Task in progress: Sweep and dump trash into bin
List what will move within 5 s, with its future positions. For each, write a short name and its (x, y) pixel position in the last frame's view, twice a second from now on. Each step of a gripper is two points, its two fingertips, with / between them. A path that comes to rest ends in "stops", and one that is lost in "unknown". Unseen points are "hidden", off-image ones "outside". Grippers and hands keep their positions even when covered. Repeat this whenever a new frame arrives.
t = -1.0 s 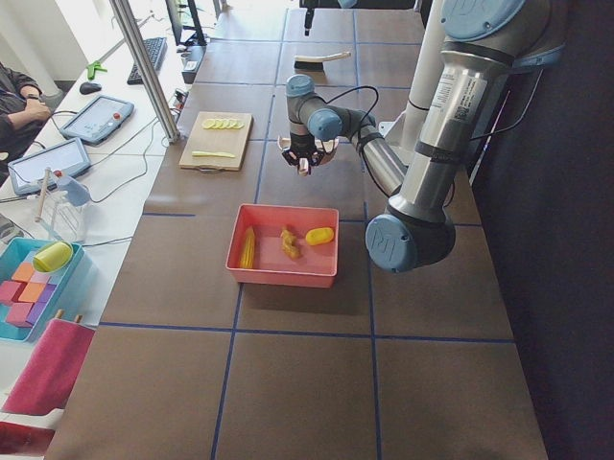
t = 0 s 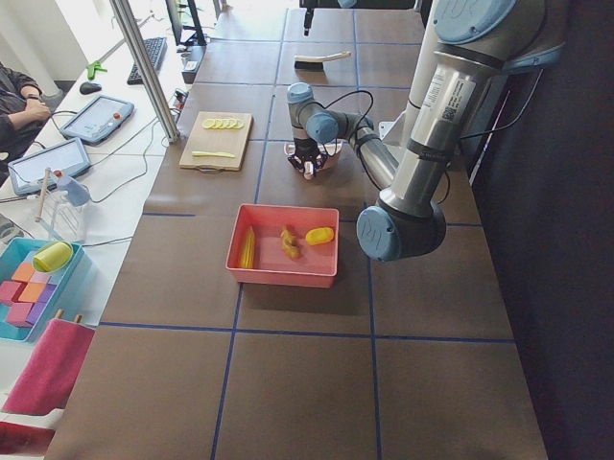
robot's left gripper: (307, 176)/(315, 176) (301, 173)/(320, 172) (297, 171)/(319, 170) (274, 173)/(300, 171) (244, 194)/(270, 185) (222, 249)/(246, 229) (224, 288)/(242, 260) (236, 323)/(249, 291) (243, 340)/(255, 306) (247, 344)/(257, 310) (247, 344)/(257, 309)
robot's right gripper: (307, 35)/(309, 27) (307, 35)/(309, 27) (307, 35)/(309, 27) (307, 35)/(309, 27) (302, 31)/(305, 24) (298, 29)/(301, 22) (295, 28)/(298, 21) (296, 22)/(298, 16) (300, 18)/(302, 12) (306, 12)/(307, 7) (311, 2)/outside

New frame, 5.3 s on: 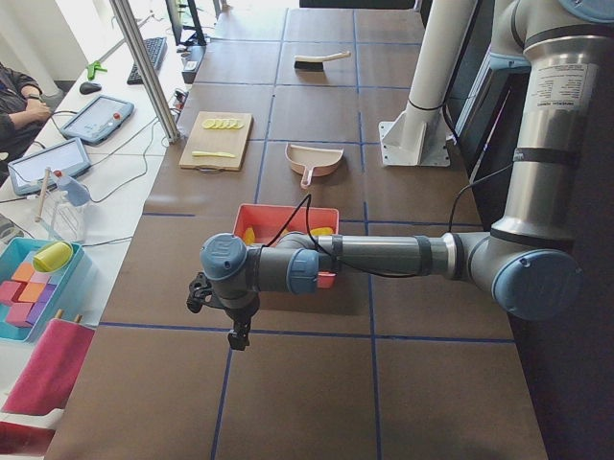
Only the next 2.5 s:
robot's left gripper: (247, 343)/(256, 309) (248, 344)/(257, 310) (254, 347)/(262, 313) (261, 340)/(269, 306) stops

